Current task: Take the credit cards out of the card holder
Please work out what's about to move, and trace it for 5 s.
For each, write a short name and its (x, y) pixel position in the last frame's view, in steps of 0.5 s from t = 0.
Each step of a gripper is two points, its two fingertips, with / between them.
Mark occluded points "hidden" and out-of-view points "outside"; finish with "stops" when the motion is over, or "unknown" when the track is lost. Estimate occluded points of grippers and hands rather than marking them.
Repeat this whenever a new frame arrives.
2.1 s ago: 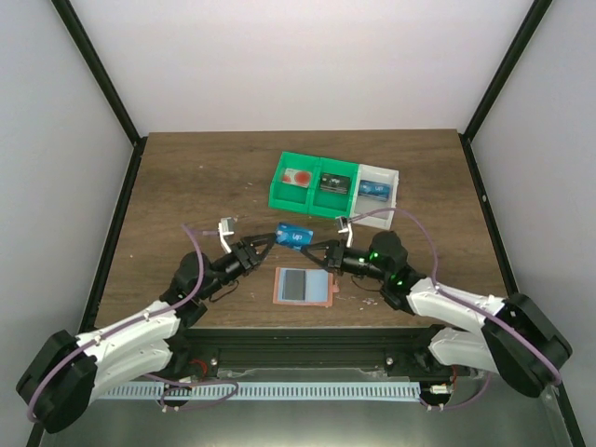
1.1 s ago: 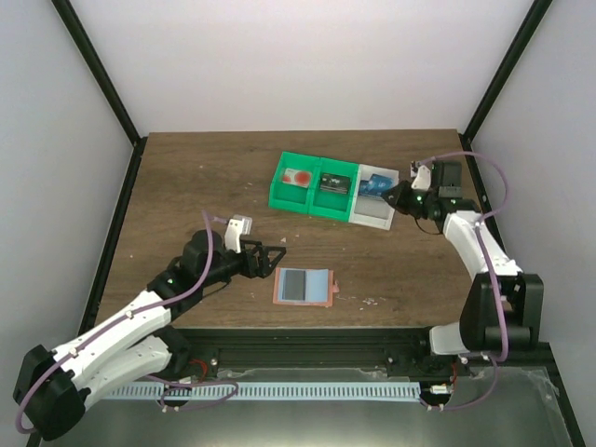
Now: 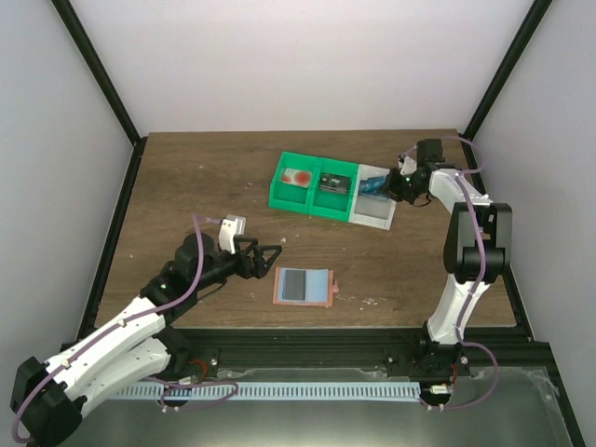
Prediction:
robot's left gripper: (257, 238)/(281, 247) (256, 239)/(280, 247) (256, 240)/(280, 249) (256, 241)/(280, 249) (256, 241)/(279, 249) (256, 243)/(279, 249) (263, 258)/(286, 260) (272, 276)/(290, 273) (277, 283)/(293, 277) stops
robot's right gripper: (380, 189)/(380, 189) (377, 186)/(377, 186) (377, 187)/(378, 187) (378, 185)/(381, 186) (379, 180)/(384, 183) (383, 176)/(391, 181) (372, 171)/(382, 176) (333, 226)/(343, 229) (305, 267)/(315, 269) (301, 281)/(309, 281) (303, 285)/(307, 285)

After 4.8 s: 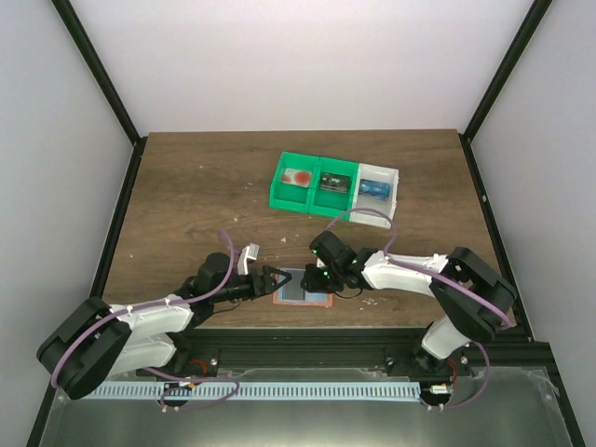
black credit card: (294, 285) (294, 285) (294, 285) (293, 285) (293, 285) (293, 285) (293, 285) (294, 285) (294, 284) (301, 285) (309, 285)
robot's left gripper: (277, 279)/(291, 275) (276, 281)/(291, 276) (280, 280)/(293, 274) (283, 283)/(295, 276) (283, 284)/(296, 277) (283, 285)/(296, 278) (281, 286)/(295, 279) (283, 287)/(296, 281) (288, 287)/(301, 282) (295, 284)/(307, 280) (302, 289)/(315, 285)
robot's right gripper: (302, 283)/(308, 284) (305, 285)/(305, 285) (305, 285)/(305, 285) (304, 285)/(304, 285) (304, 285)/(304, 285) (304, 285)/(304, 285) (304, 285)/(304, 285) (303, 285)/(303, 285) (304, 285)/(305, 285) (315, 273)/(319, 273) (330, 264)/(334, 265)

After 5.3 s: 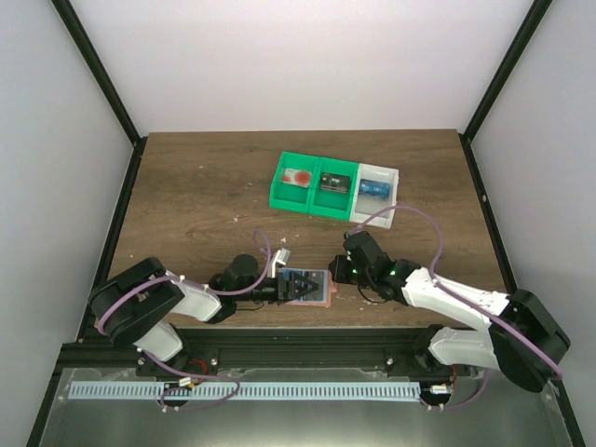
robot's left gripper: (307, 288)/(318, 284) (299, 285)/(312, 281) (296, 286)/(309, 281) (300, 283)/(311, 279) (298, 283)/(308, 281) (300, 283)/(309, 281) (301, 283)/(308, 281) (302, 285)/(306, 284) stops
robot's right gripper: (331, 264)/(334, 264) (324, 270)/(328, 270) (321, 278)/(325, 278) (323, 283)/(326, 284) (324, 284)/(326, 284) (322, 283)/(323, 283) stops

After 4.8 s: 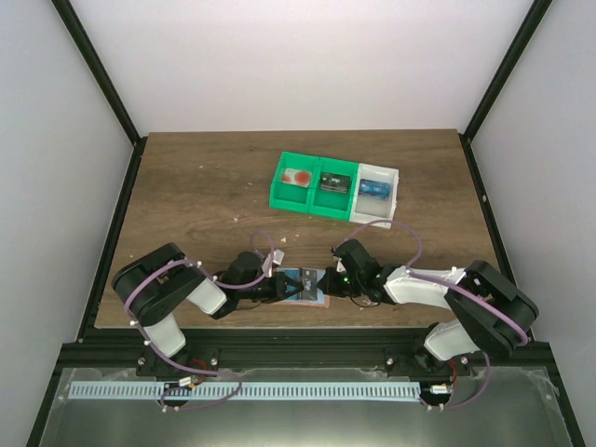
black credit card: (308, 284) (306, 284) (308, 286) (305, 286) (302, 285) (291, 273) (284, 260) (281, 254) (286, 272) (292, 291) (294, 281)
robot's left gripper: (303, 285)/(303, 285) (300, 285)/(300, 285) (302, 287)/(302, 287) (302, 286)/(302, 286) (296, 285)/(296, 285) (287, 271)/(287, 271) (281, 261)/(281, 261) (277, 258)/(277, 258) (280, 265)/(283, 264) (286, 270)/(288, 273) (289, 275)/(289, 275)
robot's right gripper: (319, 283)/(320, 283) (320, 283)/(320, 283) (319, 276)/(321, 276) (319, 283)/(320, 283) (319, 281)/(320, 281) (320, 277)/(324, 278) (298, 264)/(306, 268) (291, 265)/(294, 267) (297, 273)/(297, 273) (306, 299)/(306, 299) (307, 295)/(308, 291)

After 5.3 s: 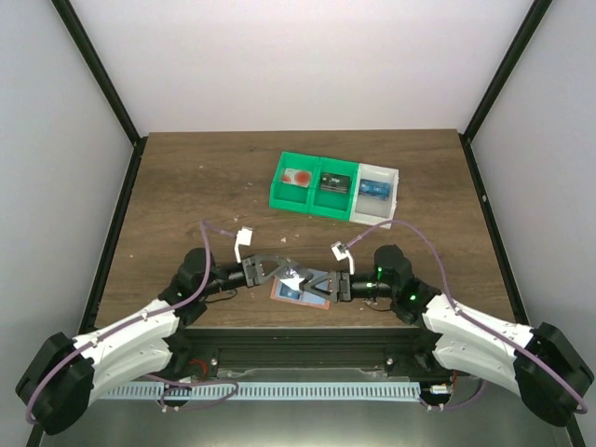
black credit card: (294, 275) (292, 258) (291, 252) (299, 239) (324, 198) (333, 188) (337, 179) (334, 182) (335, 178) stops
robot's left gripper: (286, 259)/(286, 259) (278, 243)/(278, 243) (276, 242)/(276, 242) (275, 250)/(281, 243) (270, 248)/(288, 247) (261, 243)/(284, 250) (253, 240)/(278, 249) (247, 238)/(273, 247) stops
robot's right gripper: (306, 285)/(310, 284) (302, 269)/(304, 271) (301, 263)/(301, 263) (307, 256)/(307, 256) (345, 199)/(345, 199) (354, 187)/(354, 187) (348, 183)/(348, 183) (344, 188)/(344, 188) (342, 181)/(342, 181) (340, 179)/(340, 179) (339, 176)/(342, 178)

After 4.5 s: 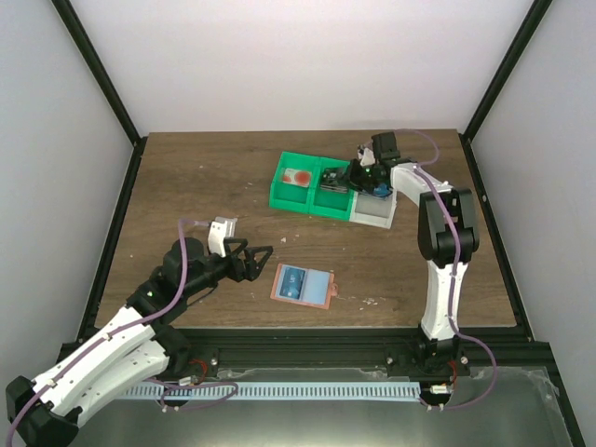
robot's left gripper: (246, 239)/(271, 247) (245, 238)/(270, 247) (245, 239)/(271, 247) (255, 253)/(282, 258) (269, 272)/(290, 273) (280, 283)/(291, 282) (291, 292)/(301, 291) (290, 285)/(296, 285) (291, 289)/(291, 289) stops
robot's right gripper: (340, 179)/(340, 179) (339, 177)/(341, 178) (340, 173)/(347, 177) (346, 171)/(355, 177) (335, 222)/(345, 226) (318, 259)/(327, 262) (311, 268)/(320, 271) (309, 275)/(317, 277) (307, 282)/(315, 284) stops

